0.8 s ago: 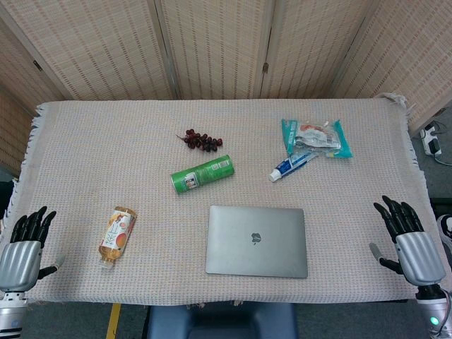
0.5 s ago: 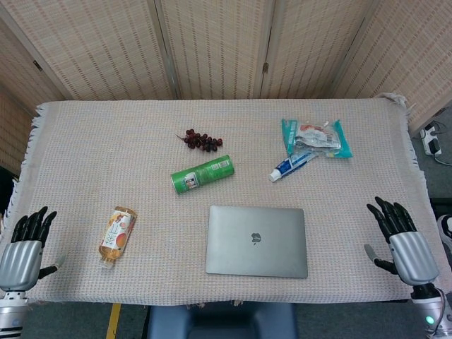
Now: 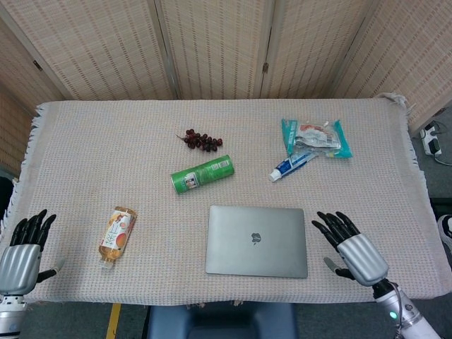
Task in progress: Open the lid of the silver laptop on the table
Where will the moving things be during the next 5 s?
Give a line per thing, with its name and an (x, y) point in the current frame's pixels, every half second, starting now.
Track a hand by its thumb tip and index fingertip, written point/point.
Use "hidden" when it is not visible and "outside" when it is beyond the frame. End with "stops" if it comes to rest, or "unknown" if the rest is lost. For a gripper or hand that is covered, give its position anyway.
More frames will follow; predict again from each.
silver laptop: (256, 242) (256, 242) (256, 242) (256, 241) (255, 236) (253, 227) (251, 219) (250, 216) stops
left robot hand: (64, 258)/(55, 215) (65, 262)/(57, 218) (65, 264)/(57, 219) (65, 264)/(57, 220) (65, 263)/(58, 219) (80, 266)/(77, 221) (109, 270)/(115, 232) (143, 266)/(161, 238) (178, 259)/(200, 236) (200, 257)/(221, 238) (208, 256)/(228, 239)
right robot hand: (326, 258)/(312, 222) (287, 275)/(264, 240) (264, 280)/(235, 249) (256, 276)/(229, 247) (254, 270)/(229, 243) (252, 259)/(228, 235) (250, 247)/(225, 221) (247, 239)/(221, 213) stops

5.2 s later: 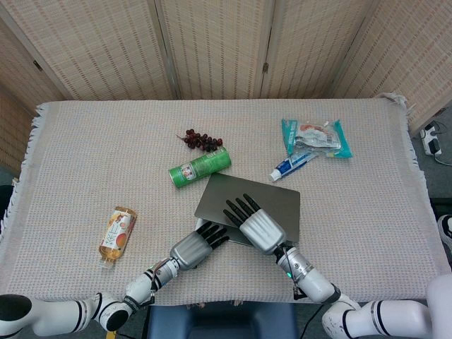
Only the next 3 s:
silver laptop: (249, 213) (249, 213) (249, 210) (251, 200) (253, 192) stops
left robot hand: (209, 255)/(229, 238) (210, 255)/(230, 238) (210, 255)/(230, 238) (210, 256)/(229, 240) (209, 257)/(229, 241) (200, 252)/(220, 233) (172, 232)/(190, 206)
right robot hand: (248, 235)/(224, 210) (251, 229)/(230, 206) (272, 195)/(256, 170) (296, 169)/(285, 140) (308, 156)/(301, 126) (310, 169)/(301, 139) (335, 203)/(325, 170)

